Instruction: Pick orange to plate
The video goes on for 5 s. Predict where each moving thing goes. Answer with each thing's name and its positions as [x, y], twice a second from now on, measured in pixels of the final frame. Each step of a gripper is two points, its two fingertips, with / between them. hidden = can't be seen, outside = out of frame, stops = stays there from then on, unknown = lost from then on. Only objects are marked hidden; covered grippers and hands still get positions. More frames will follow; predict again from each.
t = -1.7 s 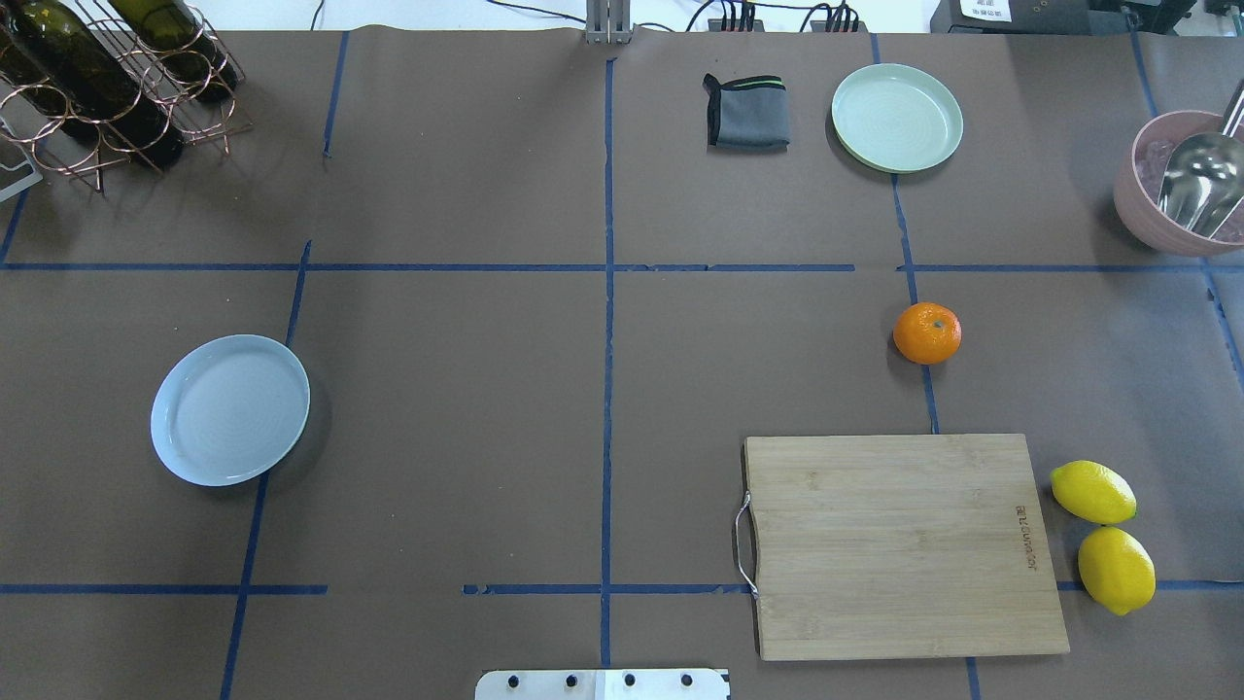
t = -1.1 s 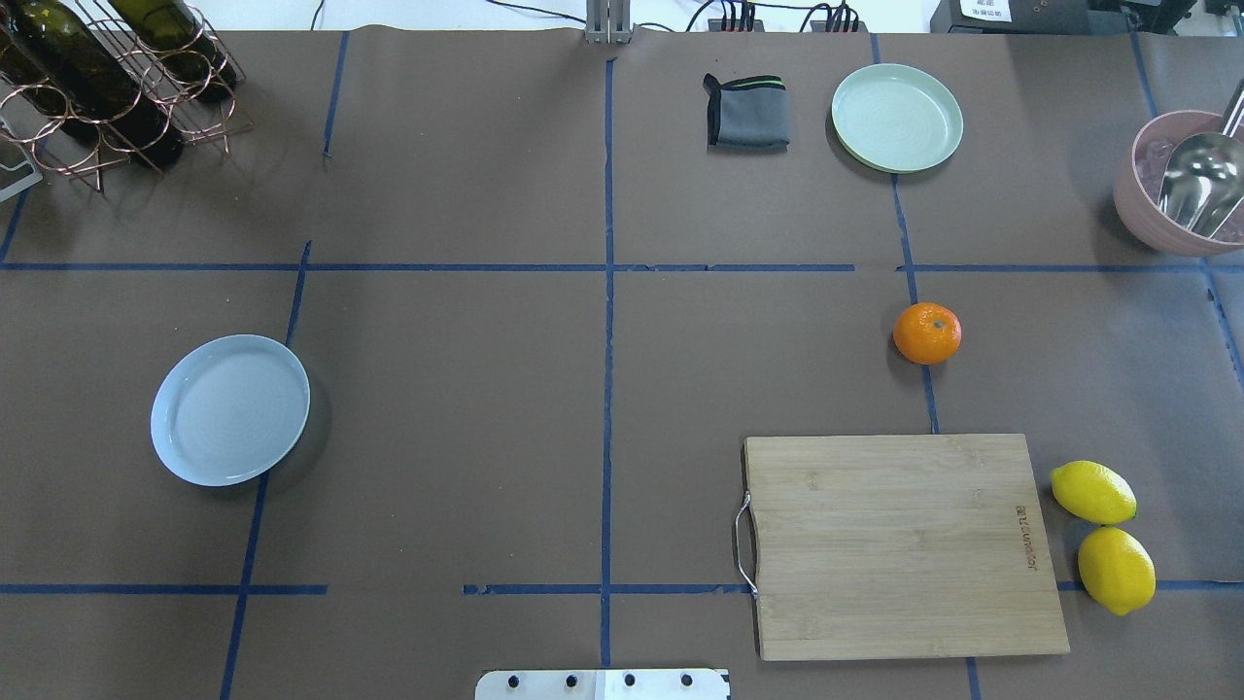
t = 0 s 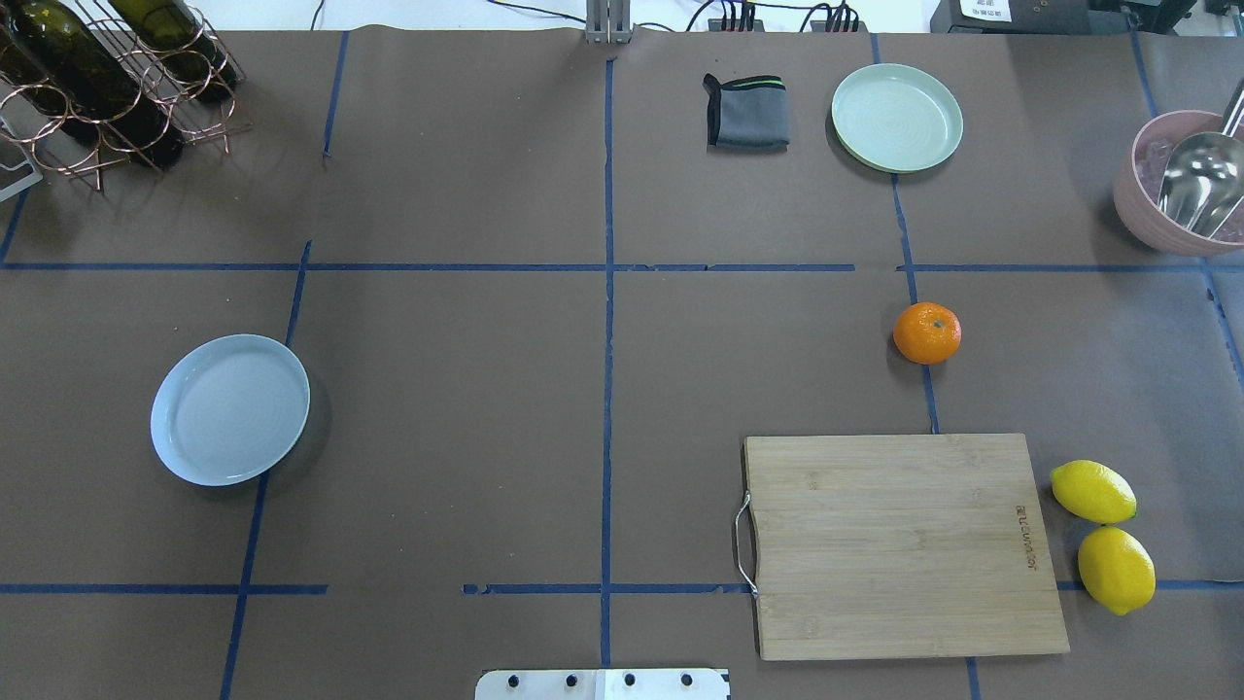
light blue plate: [229, 410] [229, 410] [229, 410] [229, 410] [235, 410] [243, 409] [335, 372] [461, 327] [597, 320] [616, 331] [618, 332]
robot's left gripper: outside outside/[16, 279] [91, 343]/[158, 356] [139, 394]/[193, 398] [161, 403]/[195, 404] [187, 397]/[189, 397] [239, 383]/[240, 383] [400, 320]/[402, 320] [537, 319]/[539, 319] [547, 326]/[558, 325] [457, 290]/[517, 294]

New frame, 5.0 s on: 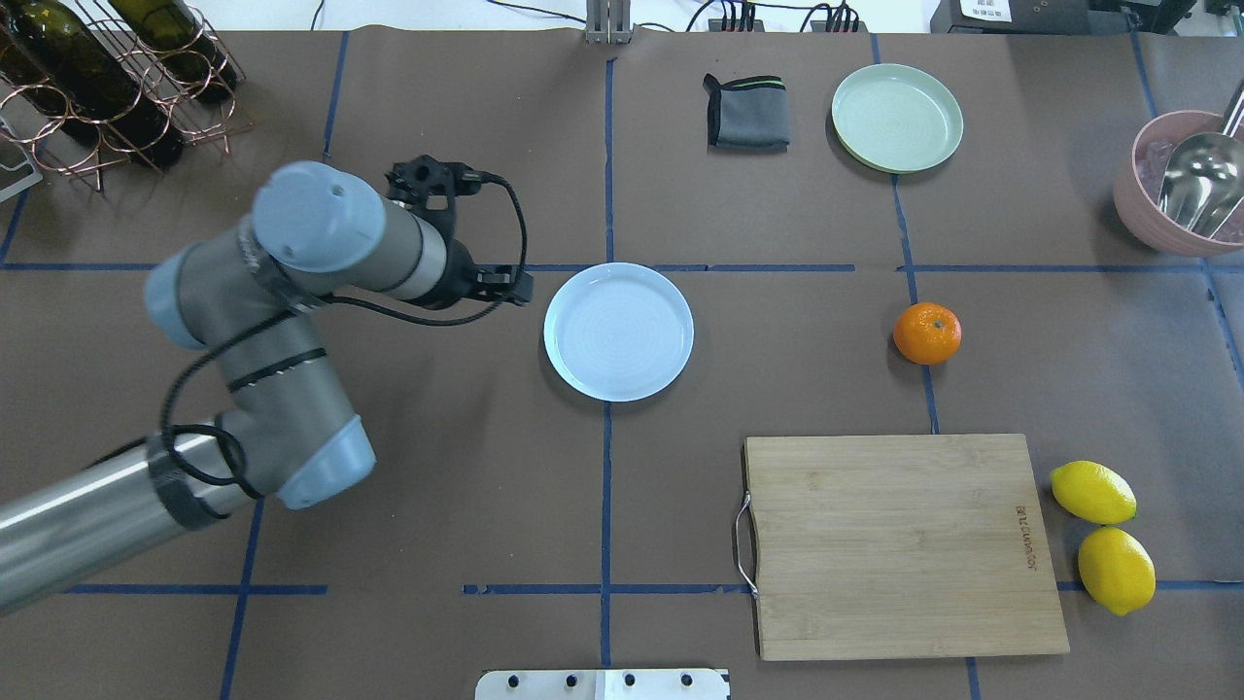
orange: [927, 332] [927, 332] [927, 332] [927, 332] [927, 332] [927, 332] [927, 332] [927, 332] [924, 332] [862, 320] [721, 303]
robot's left gripper: [465, 294]/[524, 296] [206, 222]/[279, 233] outside outside outside outside outside outside outside stops
robot's right gripper: outside outside [1242, 252]/outside [1102, 234]/[1163, 212] [1013, 271]/[1078, 246] [920, 317]/[986, 295] [893, 318]/[958, 296] [889, 336]/[953, 312] [893, 346]/[956, 323] [845, 329]/[898, 312] [681, 309]/[741, 299]

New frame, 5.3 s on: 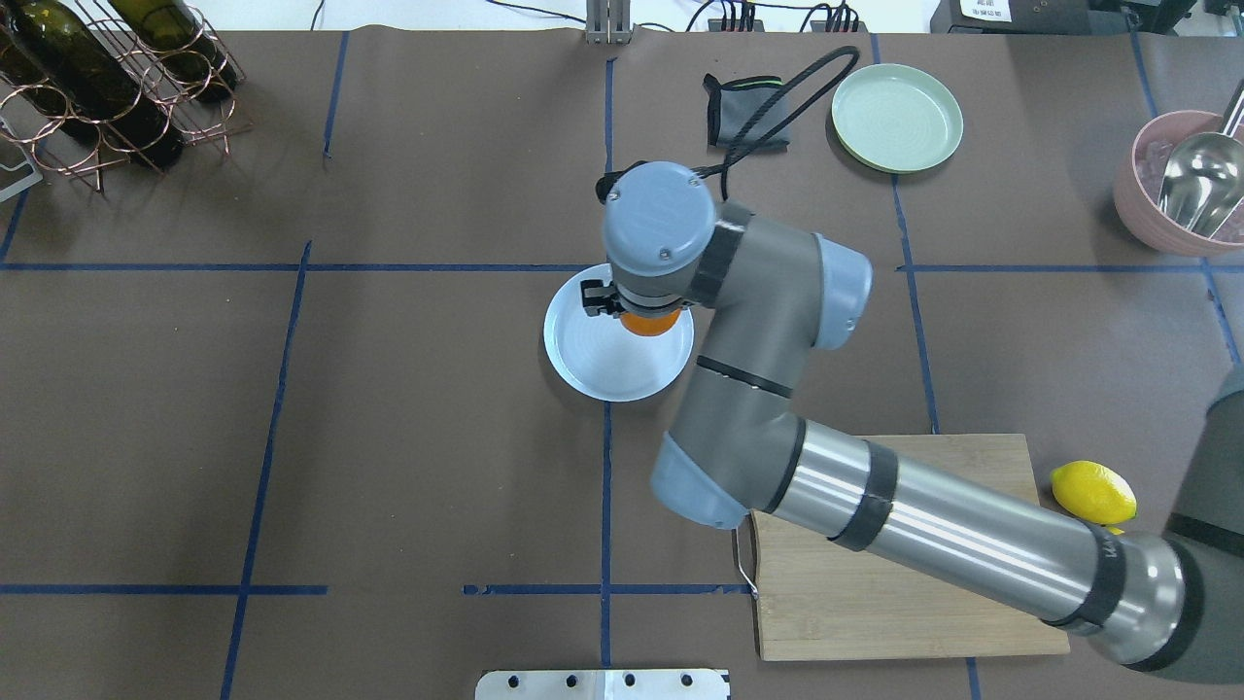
orange: [649, 303] [619, 323] stops
robot's right gripper: [614, 312]/[674, 304] [580, 334]/[637, 327] [588, 334]/[644, 327] [580, 324]/[649, 315] [633, 235]/[707, 224] [872, 151]/[942, 128] [1168, 170]/[1231, 134] outside outside outside outside

